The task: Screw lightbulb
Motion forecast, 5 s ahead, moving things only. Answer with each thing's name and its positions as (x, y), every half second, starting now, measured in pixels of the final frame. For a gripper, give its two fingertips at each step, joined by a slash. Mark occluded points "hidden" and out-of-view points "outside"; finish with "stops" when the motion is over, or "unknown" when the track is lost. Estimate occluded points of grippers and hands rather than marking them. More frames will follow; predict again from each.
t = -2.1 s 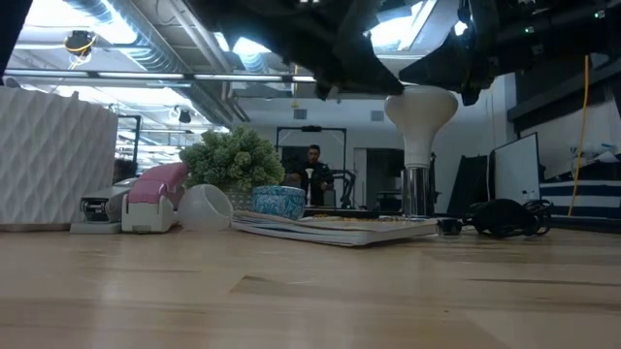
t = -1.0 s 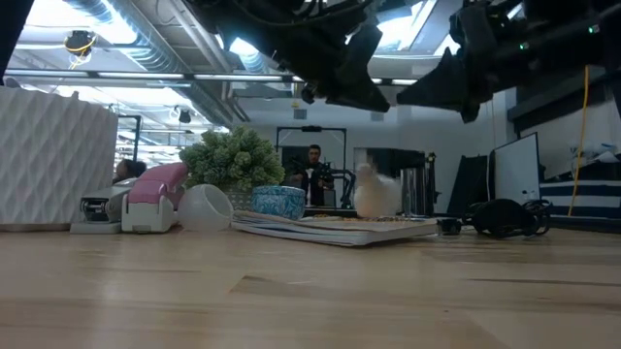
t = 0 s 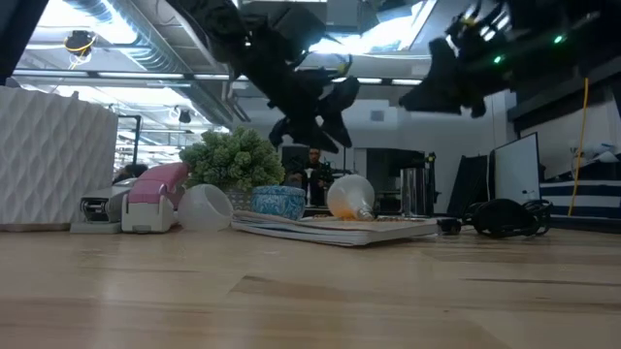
robot's left gripper: (339, 151)/(350, 146) (350, 192)/(362, 185) (350, 198)/(362, 192) (343, 202)/(357, 197) (337, 201)/(360, 187) (356, 210)/(379, 194) (353, 217)/(376, 201) (362, 210)/(384, 191) (350, 219)/(373, 202) (354, 216)/(377, 198) (355, 215)/(377, 197)
robot's right gripper: (399, 106)/(405, 110) (405, 148)/(412, 152) (412, 159)/(419, 163) (412, 159)/(419, 163) (411, 158)/(418, 163) (407, 151)/(414, 156) (408, 153)/(414, 158) (403, 180)/(410, 185) (388, 210)/(395, 214) (376, 202)/(381, 208) (368, 181)/(369, 189)

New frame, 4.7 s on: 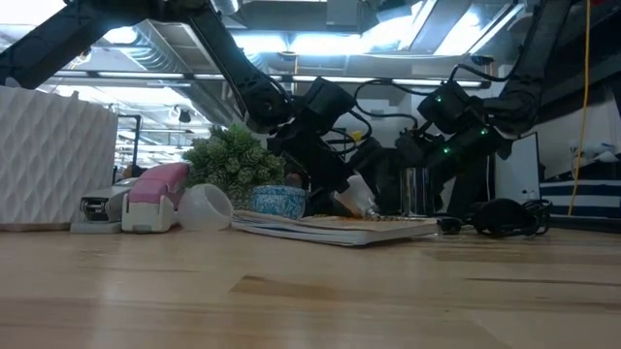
white lightbulb: (352, 195) (351, 195) (353, 195) (355, 196) (359, 193) (366, 199) (365, 199) (356, 199) stops
robot's left gripper: (355, 215)/(377, 198) (356, 214)/(377, 196) (344, 220)/(366, 203) (353, 214)/(373, 195) (359, 209)/(380, 190) (371, 193)/(387, 170) (380, 173)/(401, 154) (354, 199)/(379, 186) (345, 201)/(368, 187) (348, 204)/(370, 190) (354, 205)/(377, 191)
robot's right gripper: (374, 199)/(378, 205) (369, 179)/(369, 188) (366, 143)/(363, 154) (373, 88)/(369, 100) (374, 121)/(376, 130) (403, 147)/(410, 151) (405, 189)/(411, 193) (402, 193)/(408, 199) (397, 192)/(403, 198) (386, 188)/(392, 193) (384, 178)/(390, 183)

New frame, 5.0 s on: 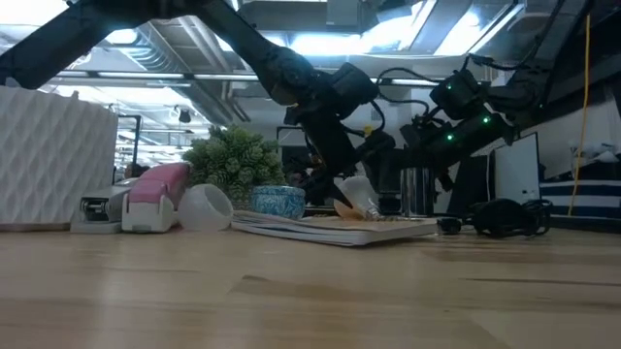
white lightbulb: (355, 199) (344, 198) (334, 197) (315, 191) (314, 190) (327, 172) (339, 154) (353, 124) (339, 29) hidden (309, 16)
robot's left gripper: (354, 205)/(377, 191) (363, 200)/(389, 187) (330, 210)/(353, 198) (309, 210)/(330, 200) (308, 210)/(327, 202) (312, 212)/(326, 207) (332, 196)/(346, 191) (346, 136)/(360, 130) (336, 50)/(350, 41) outside (277, 22)/(291, 9)
robot's right gripper: (384, 178)/(390, 183) (391, 152)/(397, 155) (389, 154)/(394, 159) (392, 160)/(397, 164) (394, 163)/(398, 167) (396, 167)/(401, 172) (398, 169)/(403, 172) (397, 168)/(402, 172) (396, 168)/(401, 172) stops

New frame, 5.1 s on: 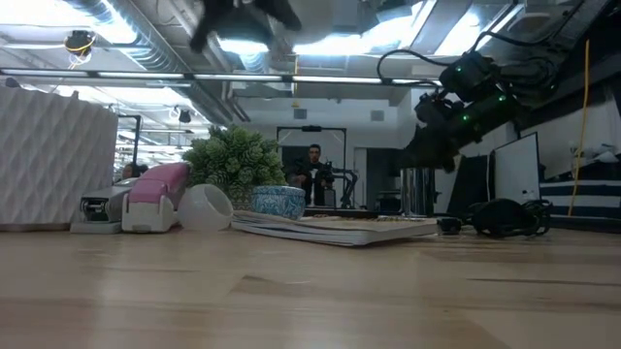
white lightbulb: (309, 16) (354, 66) (383, 90) (396, 101) (400, 107) (402, 107) (408, 97) (408, 98) (405, 112) (405, 112) (406, 119)
robot's left gripper: (287, 44)/(301, 30) (354, 102)/(363, 89) (380, 116)/(388, 106) (399, 131)/(409, 123) (397, 137)/(407, 129) (398, 134)/(409, 126) (405, 123)/(415, 115) (405, 124)/(415, 116) (401, 139)/(411, 134) (401, 138)/(411, 132) (400, 150)/(410, 145)
robot's right gripper: (392, 161)/(395, 167) (386, 137)/(386, 146) (389, 108)/(385, 119) (389, 102)/(384, 114) (383, 111)/(379, 121) (384, 108)/(381, 118) (412, 106)/(410, 114) (450, 118)/(450, 129) (434, 90)/(434, 100) (427, 78)/(427, 88) (425, 72)/(426, 81)

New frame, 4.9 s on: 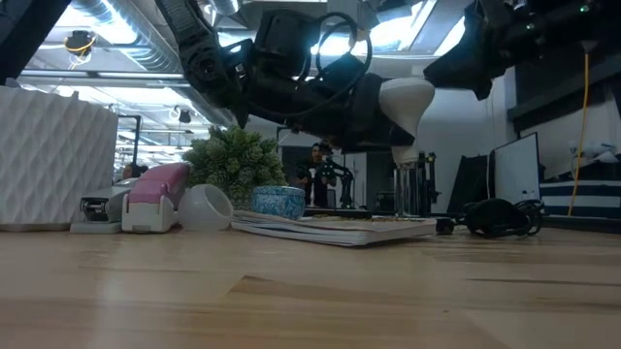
bundled black power cord: (494, 218) (494, 218) (494, 218) (494, 218) (494, 218) (493, 218) (492, 218) (492, 218) (492, 218) (482, 218) (480, 218)
robot's left gripper: (400, 146)/(410, 142) (401, 153)/(411, 149) (400, 155)/(410, 151) (401, 154)/(411, 150) (401, 149)/(412, 145) (401, 148)/(412, 143) (401, 145)/(413, 140) (399, 145)/(410, 143) (399, 147)/(410, 145) (391, 138)/(402, 134) (387, 141)/(397, 137)
robot's right gripper: (425, 73)/(425, 82) (406, 82)/(408, 90) (397, 79)/(399, 88) (404, 94)/(405, 102) (407, 99)/(408, 107) (411, 104)/(411, 112) (421, 101)/(421, 109) (419, 99)/(419, 108) (419, 99)/(419, 108) (419, 100)/(419, 108) (414, 96)/(414, 105)

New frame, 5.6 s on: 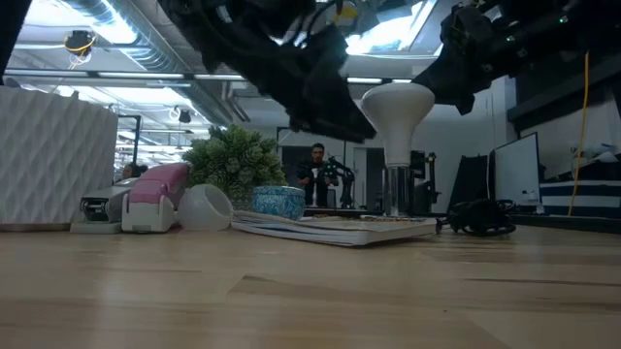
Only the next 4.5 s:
white lightbulb: (398, 123) (398, 123) (398, 123) (397, 123) (395, 123) (393, 123) (391, 122) (388, 121) stops
chrome lamp socket: (398, 193) (398, 193) (398, 193) (397, 193) (396, 193) (393, 193) (389, 193) (386, 192) stops
spiral notebook: (335, 229) (335, 229) (335, 229) (335, 229) (334, 229) (331, 229) (328, 230) (322, 230) (316, 231) (314, 231)
blue patterned tin: (278, 203) (278, 203) (278, 203) (278, 203) (278, 203) (277, 203) (275, 204) (271, 204) (268, 205) (266, 205)
bundled black power cord: (478, 218) (478, 218) (478, 218) (478, 218) (477, 218) (474, 218) (471, 218) (468, 218) stops
robot's left gripper: (363, 138)/(371, 133) (370, 95)/(374, 90) (376, 85)/(377, 85) (363, 100)/(363, 100) (358, 103)/(358, 103) (358, 99)/(358, 99) (346, 117)/(346, 117) (347, 115)/(347, 115) (353, 105)/(353, 105) (364, 90)/(364, 90)
robot's right gripper: (406, 100)/(407, 109) (406, 100)/(407, 109) (406, 99)/(406, 107) (406, 98)/(407, 107) (406, 98)/(407, 107) (407, 98)/(407, 107) (404, 93)/(404, 102) (399, 89)/(399, 99) stops

